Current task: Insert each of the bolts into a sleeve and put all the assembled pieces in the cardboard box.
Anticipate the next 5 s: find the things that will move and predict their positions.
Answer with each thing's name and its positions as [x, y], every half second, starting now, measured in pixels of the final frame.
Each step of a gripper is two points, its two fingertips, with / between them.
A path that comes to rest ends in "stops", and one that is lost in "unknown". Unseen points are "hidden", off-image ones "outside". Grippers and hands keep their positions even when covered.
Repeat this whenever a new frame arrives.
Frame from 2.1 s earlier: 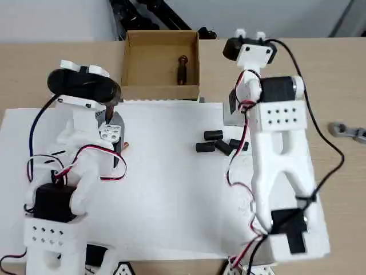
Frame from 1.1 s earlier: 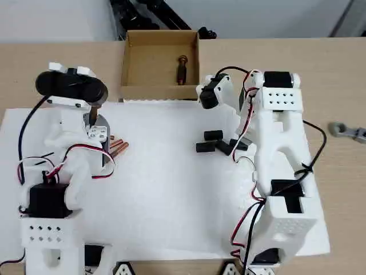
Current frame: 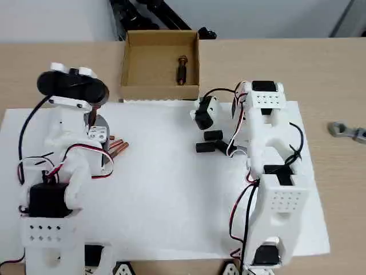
copper bolt: [93, 116] [92, 116] [91, 116] [91, 116] [91, 116] [101, 110] [125, 96] [151, 85] [182, 92] [203, 91] [207, 96]
black sleeve: [238, 145] [243, 128] [247, 110] [266, 97] [269, 112] [242, 129] [219, 131] [200, 132] [200, 132] [200, 132] hidden
left gripper: [88, 114]/[98, 115] [87, 113]/[98, 114] [86, 113]/[97, 113] [86, 112]/[97, 112] [86, 113]/[97, 114] [96, 109]/[107, 110] [119, 93]/[133, 96] [144, 83]/[160, 85] [175, 89]/[191, 92] [196, 87]/[211, 90] [201, 93]/[215, 96]
right gripper: [240, 150]/[243, 136] [242, 133]/[248, 121] [244, 117]/[252, 105] [260, 101]/[275, 94] [260, 111]/[277, 109] [234, 134]/[250, 130] [210, 135]/[226, 131] [191, 135]/[207, 131] stops

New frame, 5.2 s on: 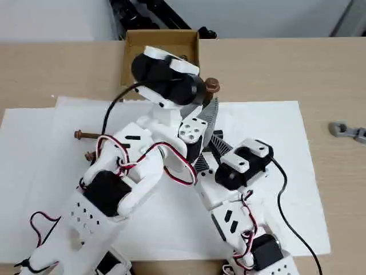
copper bolt: [208, 98] [208, 99] [205, 109] [202, 119] [199, 119] [196, 80] [189, 47] [180, 45] [181, 63] [182, 68] [189, 71]
black sleeve: hidden hidden hidden hidden [198, 124] [196, 85] [189, 51] [180, 47] [182, 64] [180, 69] [190, 72]
left gripper: [202, 96]/[217, 98] [202, 97]/[216, 100] [198, 106]/[216, 112] [193, 115]/[217, 124] [179, 119]/[205, 130] [126, 105]/[144, 110] [76, 112]/[88, 113] [51, 137]/[62, 138] [56, 144]/[71, 143] [56, 143]/[82, 138] [61, 129]/[75, 136]
right gripper: [191, 136]/[207, 132] [191, 136]/[207, 132] [191, 136]/[207, 132] [191, 136]/[207, 132] [190, 128]/[206, 124] [187, 88]/[203, 84] [180, 55]/[195, 52] [173, 50]/[187, 47] [176, 65]/[191, 62] [176, 64]/[196, 61] [199, 70]/[224, 67]

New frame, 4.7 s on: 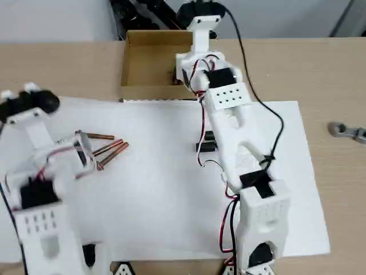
copper bolt: [94, 136] [94, 136] [94, 136] [95, 130] [96, 124] [96, 120] [91, 122] [83, 116] [76, 105] stops
copper bolt: [104, 150] [104, 150] [104, 150] [105, 153] [106, 156] stops
left gripper: [58, 143]/[83, 133] [63, 119]/[70, 137] [75, 121]/[74, 141] [79, 119]/[81, 130] [83, 117]/[88, 119] [86, 116]/[94, 111] [83, 117]/[92, 114] [77, 113]/[88, 111] [70, 105]/[83, 103] stops
right gripper: [178, 61]/[201, 58] [213, 75]/[238, 72] [243, 93]/[270, 95] [240, 107]/[267, 109] [238, 121]/[263, 123] [231, 133]/[256, 135] [209, 134]/[232, 137] [194, 138]/[217, 142] [195, 145]/[216, 146] [198, 148]/[217, 144] [201, 149]/[215, 143]

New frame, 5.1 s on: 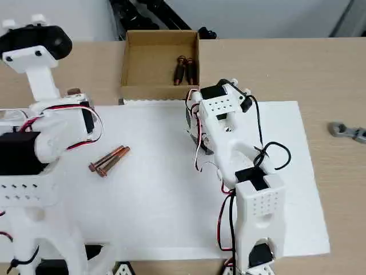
copper bolt: [76, 105] [76, 105] [76, 105] [76, 105] [74, 93] [99, 78] [141, 73] [182, 73] [211, 78] [218, 90] [216, 93]
black sleeve: [206, 146] [205, 147] [204, 135] [207, 103] [218, 102] [219, 121] [214, 129] [212, 129] [210, 128] hidden hidden
black sleeve: hidden [259, 122] [269, 115] hidden hidden [256, 124] [251, 127] [243, 132] [238, 135] stops
left gripper: [70, 105]/[83, 103] [70, 105]/[83, 103] [70, 105]/[83, 103] [70, 105]/[83, 103] [68, 90]/[82, 88] [91, 71]/[106, 69] [133, 64]/[149, 64] [175, 65]/[192, 66] [205, 70]/[222, 73] [213, 82]/[229, 86] [211, 85]/[227, 89]
right gripper: [202, 150]/[215, 143] [199, 150]/[212, 145] [196, 137]/[211, 133] [200, 109]/[215, 104] [209, 105]/[225, 101] [209, 123]/[226, 118] [204, 132]/[221, 126] [202, 132]/[219, 126] [201, 132]/[218, 127] stops

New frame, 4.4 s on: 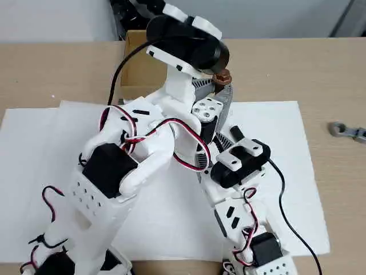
copper bolt: [218, 90] [216, 92] [214, 95] [213, 97] [213, 97] [218, 104] [214, 115] [211, 120] [209, 124] [188, 86] [171, 59]
black sleeve: hidden hidden hidden hidden hidden hidden hidden hidden [208, 130] [188, 90] [171, 62]
left gripper: [213, 82]/[230, 85] [212, 85]/[227, 88] [210, 87]/[225, 91] [208, 90]/[222, 93] [208, 90]/[222, 93] [215, 96]/[229, 99] [209, 107]/[224, 111] [184, 103]/[202, 107] [153, 94]/[177, 98] [91, 104]/[118, 104] [52, 119]/[79, 116]
right gripper: [200, 132]/[217, 128] [200, 132]/[217, 128] [200, 132]/[217, 128] [200, 132]/[217, 128] [200, 132]/[217, 128] [201, 133]/[217, 128] [201, 133]/[217, 128] [200, 131]/[217, 127] [198, 129]/[216, 124] [178, 86]/[195, 83] [166, 57]/[181, 55]

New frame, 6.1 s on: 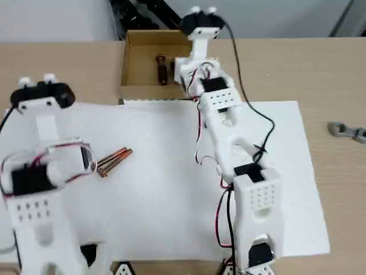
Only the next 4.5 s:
copper bolt: [162, 69] [164, 69] [170, 69] stops
copper bolt: [108, 159] [108, 159] [108, 159] [108, 159] [107, 158] [107, 158] [112, 153] [140, 146] stops
black sleeve: [162, 72] [164, 72] [170, 72] stops
left gripper: [65, 154]/[91, 152] [93, 150]/[108, 166] [97, 150]/[109, 166] [104, 151]/[114, 166] [105, 152]/[114, 167] [107, 154]/[114, 167] [109, 151]/[113, 163] [104, 144]/[106, 154] [102, 143]/[107, 151] [103, 125]/[120, 116]
right gripper: [176, 67]/[196, 64] [192, 70]/[214, 67] [198, 73]/[222, 70] [198, 73]/[222, 70] [198, 73]/[222, 70] [198, 73]/[222, 70] [198, 73]/[222, 70] [198, 73]/[222, 70] [198, 73]/[222, 70] [200, 87]/[224, 84]

